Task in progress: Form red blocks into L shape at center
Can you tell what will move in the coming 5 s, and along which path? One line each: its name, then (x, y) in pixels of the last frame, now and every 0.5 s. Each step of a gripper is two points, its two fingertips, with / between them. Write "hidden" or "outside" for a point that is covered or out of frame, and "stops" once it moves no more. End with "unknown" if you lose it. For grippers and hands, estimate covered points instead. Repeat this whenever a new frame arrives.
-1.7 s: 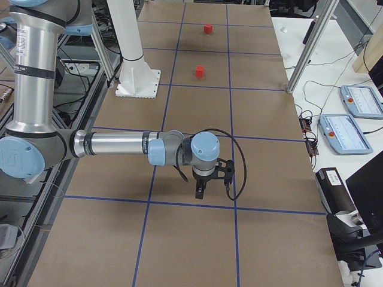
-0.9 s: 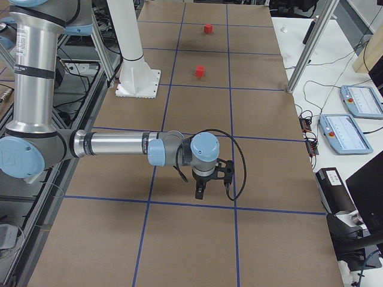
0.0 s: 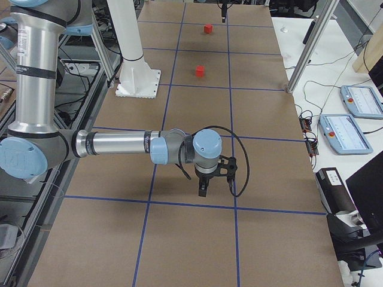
red cube: (199, 71) (199, 71) (199, 71) (199, 71) (200, 71) (200, 72) (205, 70) (214, 72) (223, 79) (222, 81) (220, 83)
robot's left gripper: (224, 19)/(223, 23) (214, 38)/(213, 42) (202, 54)/(200, 59) (201, 63)/(200, 70) (201, 66)/(199, 73) (199, 69)/(197, 76) (202, 69)/(202, 73) (216, 73)/(216, 77) (221, 79)/(221, 84) (220, 80)/(221, 85) (219, 82)/(219, 87)

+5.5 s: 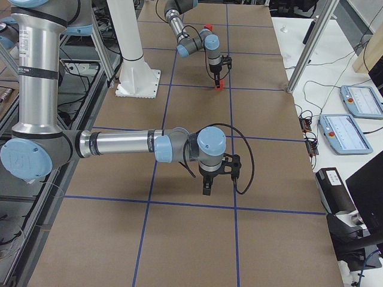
red cube: hidden (204, 150) (204, 150) (204, 150) (204, 150) (204, 150) (204, 150) (204, 150) (204, 150) (206, 124) (208, 98)
robot's left gripper: (218, 82)/(218, 87) (220, 76)/(220, 84) (228, 51)/(229, 58) (228, 33)/(228, 39) (228, 31)/(228, 37) (228, 32)/(228, 38) (228, 32)/(228, 38) (228, 32)/(228, 38) (227, 32)/(227, 38) (229, 27)/(228, 34) (229, 15)/(227, 22)
robot's right gripper: (210, 169)/(207, 190) (213, 164)/(211, 185) (214, 151)/(216, 170) (209, 136)/(216, 151) (209, 131)/(210, 146) (207, 136)/(203, 150) (207, 141)/(203, 155) (206, 142)/(202, 156) (206, 144)/(203, 154) (210, 131)/(208, 139) (210, 94)/(210, 101)

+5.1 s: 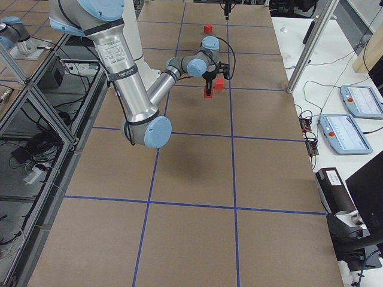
red cube: (208, 93) (208, 86) (207, 79) (207, 76) (209, 79) (210, 81) (210, 82) stops
robot's right gripper: (209, 89)/(209, 96) (202, 75)/(202, 81) (205, 69)/(205, 74) (208, 73)/(207, 78) (209, 78)/(208, 83) (211, 79)/(210, 84) stops

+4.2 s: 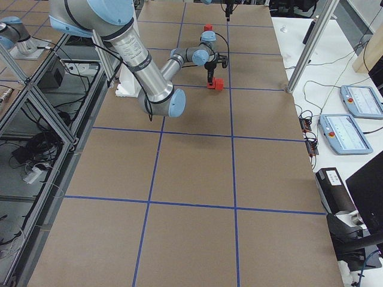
robot's left gripper: (230, 14)/(227, 21) (230, 14)/(227, 21) (230, 14)/(228, 21) (229, 14)/(226, 20) (222, 14)/(220, 20) (216, 14)/(215, 19) (213, 19)/(211, 24) (211, 23)/(207, 28) stops
robot's right gripper: (212, 80)/(211, 85) (212, 79)/(211, 86) (212, 79)/(212, 85) (217, 74)/(215, 83) (221, 77)/(220, 87) (221, 84)/(222, 94) (221, 88)/(222, 97) (221, 89)/(222, 99) stops

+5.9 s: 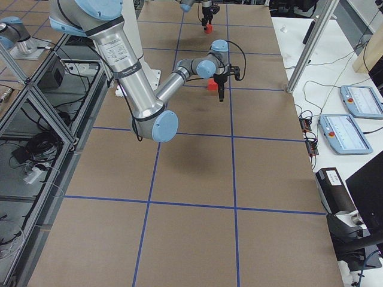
red cube: (208, 29) (209, 28) (211, 28) (216, 29) (223, 31) (222, 41) (219, 54) (218, 62) (220, 66) (222, 70) (222, 72)
robot's left gripper: (209, 25)/(204, 30) (209, 26)/(205, 30) (209, 27)/(206, 30) (217, 26)/(215, 29) (223, 29)/(225, 32) (222, 41)/(227, 44) (216, 55)/(222, 57) (214, 63)/(221, 65) (213, 65)/(220, 67) (218, 70)/(225, 71) (220, 73)/(228, 73)
robot's right gripper: (220, 91)/(221, 101) (220, 91)/(221, 101) (220, 91)/(221, 101) (223, 92)/(224, 102) (228, 104)/(232, 115) (228, 120)/(233, 132) (224, 131)/(229, 145) stops

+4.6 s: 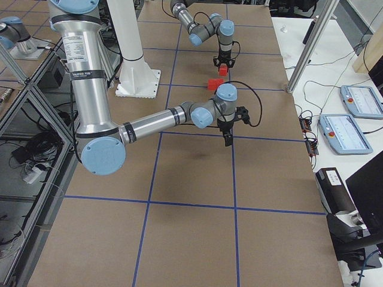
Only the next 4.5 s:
robot's left gripper: (219, 70)/(226, 71) (220, 73)/(227, 73) (217, 75)/(224, 76) (216, 75)/(224, 76) stops

